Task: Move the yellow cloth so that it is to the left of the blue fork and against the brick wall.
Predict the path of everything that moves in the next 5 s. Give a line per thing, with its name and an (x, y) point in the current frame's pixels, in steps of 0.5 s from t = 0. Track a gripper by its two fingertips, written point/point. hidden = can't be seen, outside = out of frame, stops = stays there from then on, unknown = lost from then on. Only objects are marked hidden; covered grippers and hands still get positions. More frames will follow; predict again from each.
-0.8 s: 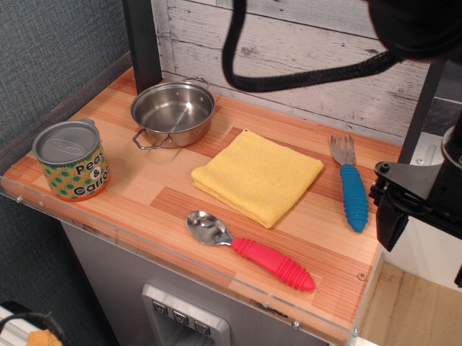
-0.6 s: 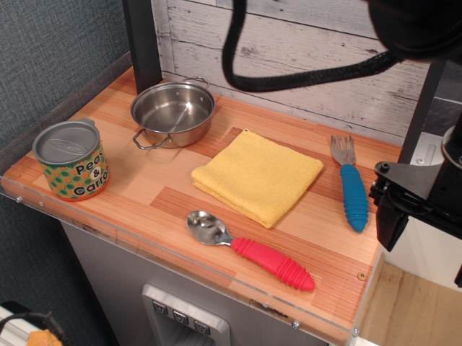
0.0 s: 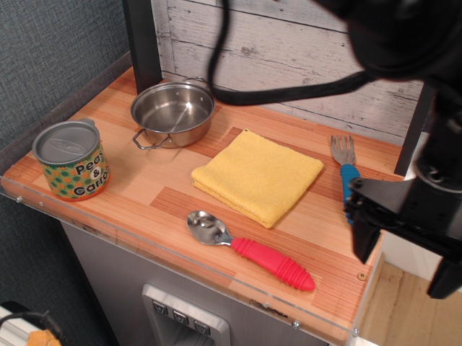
yellow cloth: (258, 176) (258, 176) (258, 176) (258, 176) (259, 174) (262, 171) (267, 159) (269, 150) (269, 145) (268, 142) (267, 138)
black robot gripper: (362, 262)/(434, 297) (315, 237)/(380, 259) (286, 213)/(326, 225) (257, 189)/(272, 192) (253, 185)/(262, 187) (257, 185)/(265, 186) (262, 173)/(271, 174) (264, 164)/(273, 165) (264, 158)/(273, 159) (261, 153)/(273, 154) (244, 139)/(273, 141)

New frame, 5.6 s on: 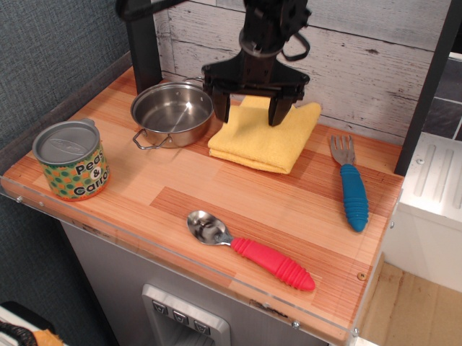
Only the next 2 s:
black robot gripper: (224, 122)/(274, 125) (226, 100)/(277, 106) (224, 104)/(276, 109) (193, 139)/(254, 142) (121, 150)/(183, 151)

